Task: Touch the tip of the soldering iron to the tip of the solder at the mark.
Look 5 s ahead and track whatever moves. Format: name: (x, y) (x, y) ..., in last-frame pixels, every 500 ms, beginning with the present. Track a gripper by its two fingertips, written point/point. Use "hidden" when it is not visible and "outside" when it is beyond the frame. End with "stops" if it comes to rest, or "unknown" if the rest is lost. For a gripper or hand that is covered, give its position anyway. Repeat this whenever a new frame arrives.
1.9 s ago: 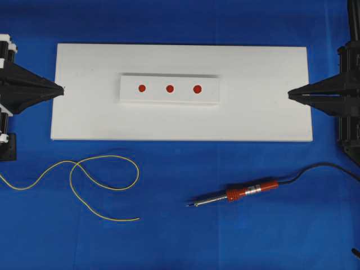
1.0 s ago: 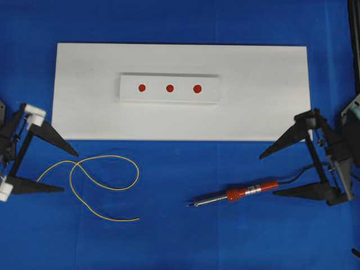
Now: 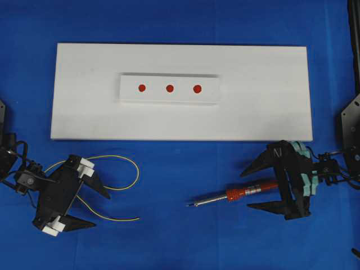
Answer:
red-handled soldering iron: (237, 194) (237, 194) (240, 196) (244, 198) (246, 186) (240, 115) (236, 72) (234, 73) (231, 76) (223, 78) (208, 80)
yellow solder wire: (84, 184) (84, 184) (83, 184) (80, 185) (77, 179) (81, 150) (82, 133) stops
robot's left gripper: (108, 197)/(91, 229) (104, 203)/(93, 224) (99, 213)/(98, 216) (90, 216)/(88, 218) (88, 208)/(87, 211) (116, 124)/(116, 127) (117, 101)/(118, 103) (117, 103)/(118, 106) (116, 104)/(117, 107) (115, 108)/(116, 110) (113, 110)/(114, 112)
robot's right gripper: (251, 208)/(245, 172) (246, 205)/(243, 182) (244, 197)/(244, 193) (251, 202)/(250, 197) (252, 196)/(251, 191) (239, 103)/(240, 99) (241, 79)/(243, 75) (237, 80)/(239, 76) (236, 82)/(238, 78) (234, 84)/(235, 80) (212, 85)/(213, 81)

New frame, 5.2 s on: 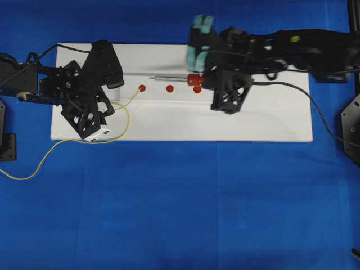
red-handled soldering iron: (198, 80) (188, 87) (189, 89) (189, 89) (189, 89) (189, 89) (189, 89) (189, 89) (196, 86) (209, 81) (221, 76)
yellow solder wire: (81, 134) (81, 134) (81, 134) (81, 134) (81, 134) (81, 134) (81, 134) (80, 134) (76, 133) (71, 131) (65, 129)
robot's left gripper: (113, 110)/(114, 112) (113, 110)/(114, 112) (113, 110)/(114, 112) (113, 111)/(114, 113) (114, 111)/(115, 113) (115, 111)/(116, 113) (115, 111)/(116, 113) (115, 110)/(116, 113) (93, 103)/(94, 105) (83, 102)/(83, 104) (80, 103)/(81, 106)
robot's right gripper: (200, 86)/(201, 82) (193, 91)/(194, 87) (194, 94)/(195, 90) (194, 94)/(195, 89) (194, 93)/(195, 89) (194, 93)/(195, 89) (194, 93)/(195, 89) (194, 93)/(195, 88) (193, 93)/(194, 88) (193, 87)/(194, 83) (226, 82)/(228, 77)

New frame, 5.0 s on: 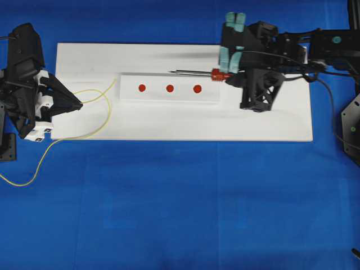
red-handled soldering iron: (222, 75) (222, 74) (223, 74) (223, 74) (224, 77) (222, 86) (218, 91) stops
yellow solder wire: (65, 129) (73, 130) (80, 130) (83, 131) (86, 131) stops
robot's left gripper: (80, 103)/(81, 106) (87, 105)/(87, 108) (137, 109)/(137, 111) (148, 111)/(149, 113) stops
robot's right gripper: (227, 82)/(228, 77) (228, 80)/(229, 75) (228, 80)/(229, 75) (229, 80)/(230, 76) (229, 81)/(231, 76) (227, 93)/(228, 89) (223, 96)/(224, 91) stops

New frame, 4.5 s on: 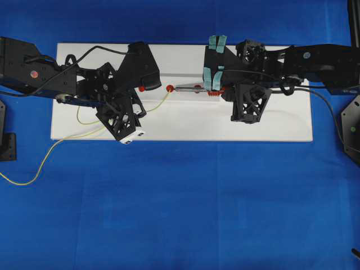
red-handled soldering iron: (217, 91) (217, 91) (217, 91) (217, 91) (217, 91) (219, 86) (245, 80) (251, 78) (253, 80) (256, 82) (255, 86)
yellow solder wire: (87, 132) (87, 132) (87, 132) (86, 131) (81, 131) (78, 130) (77, 130) (87, 132) (93, 132) (97, 131) (98, 131)
robot's left gripper: (146, 112)/(147, 114) (146, 112)/(147, 114) (146, 112)/(147, 114) (146, 112)/(147, 114) (131, 109)/(132, 111) (122, 108)/(123, 110) (122, 109)/(122, 111) (142, 111)/(143, 113) (172, 116)/(173, 119) (174, 111)/(175, 113) (171, 112)/(172, 115)
robot's right gripper: (223, 96)/(224, 91) (223, 95)/(224, 91) (223, 96)/(224, 91) (223, 96)/(224, 91) (223, 95)/(224, 91) (221, 94)/(222, 89) (252, 85)/(253, 81) (256, 84)/(258, 80) (258, 85)/(259, 81) (262, 89)/(263, 84) (261, 89)/(263, 84)

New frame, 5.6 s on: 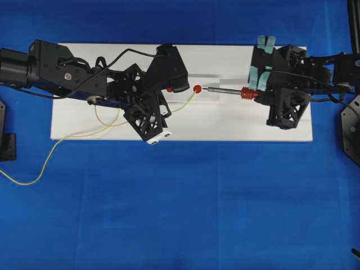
red-handled soldering iron: (251, 93) (250, 94) (248, 94) (246, 94) (245, 94) (245, 94) (245, 94) (245, 94) (245, 94) (255, 88) (264, 109)
yellow solder wire: (98, 131) (99, 131) (100, 131) (100, 131) (100, 131) (100, 131) (100, 131) (99, 130) (91, 130) (84, 131) (80, 145)
robot's left gripper: (172, 112)/(173, 115) (174, 112)/(175, 114) (174, 112)/(175, 114) (174, 111)/(175, 114) (175, 111)/(176, 114) (175, 112)/(176, 114) (175, 112)/(176, 114) (175, 111)/(176, 114) (151, 108)/(152, 111) (137, 109)/(138, 112) (124, 109)/(125, 111)
robot's right gripper: (256, 100)/(257, 95) (254, 101)/(255, 97) (253, 101)/(255, 96) (251, 100)/(252, 96) (251, 100)/(252, 96) (251, 100)/(252, 96) (251, 100)/(252, 96) (251, 100)/(252, 96) (251, 100)/(252, 96) (253, 96)/(255, 92) (285, 88)/(286, 84)

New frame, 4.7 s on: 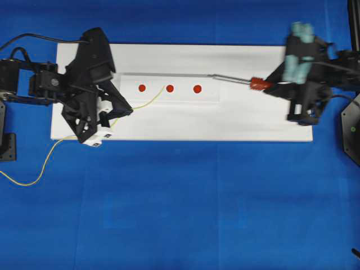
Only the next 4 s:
red-handled soldering iron: (262, 84) (266, 127) (271, 169) (258, 195) (244, 204) (241, 205) stops
yellow solder wire: (82, 132) (79, 154) (76, 176) (77, 191) (79, 194) stops
robot's left gripper: (131, 109)/(132, 111) (124, 114)/(124, 117) (99, 186)/(98, 189) (96, 229)/(95, 232) (102, 225)/(101, 228) (111, 210)/(99, 240) (110, 189)/(96, 228) (93, 128)/(80, 171) (52, 92)/(45, 133)
robot's right gripper: (267, 91)/(268, 86) (284, 90)/(285, 86) (283, 159)/(282, 154) (265, 203)/(264, 198) (249, 207)/(249, 202) (251, 219)/(247, 194) (258, 204)/(250, 164) (287, 130)/(286, 85) (299, 109)/(303, 69)

